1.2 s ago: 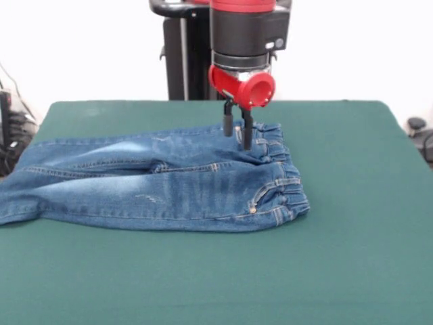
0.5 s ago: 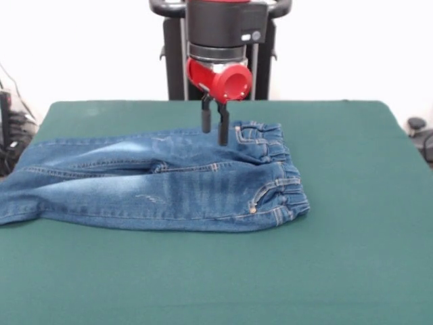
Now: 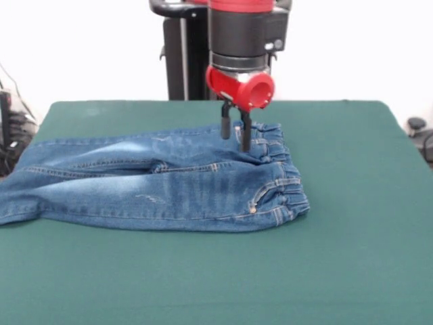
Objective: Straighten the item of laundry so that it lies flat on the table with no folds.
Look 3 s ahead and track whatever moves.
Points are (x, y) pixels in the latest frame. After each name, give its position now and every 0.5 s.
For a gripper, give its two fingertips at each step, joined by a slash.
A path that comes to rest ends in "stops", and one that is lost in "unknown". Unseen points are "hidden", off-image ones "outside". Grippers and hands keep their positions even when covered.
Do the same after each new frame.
gripper: (241, 150)/(227, 140) (273, 165)/(257, 155) (299, 183)/(281, 173) (295, 204)/(278, 193) (286, 205)/(274, 197) (275, 204)/(275, 204) (290, 212)/(290, 212)

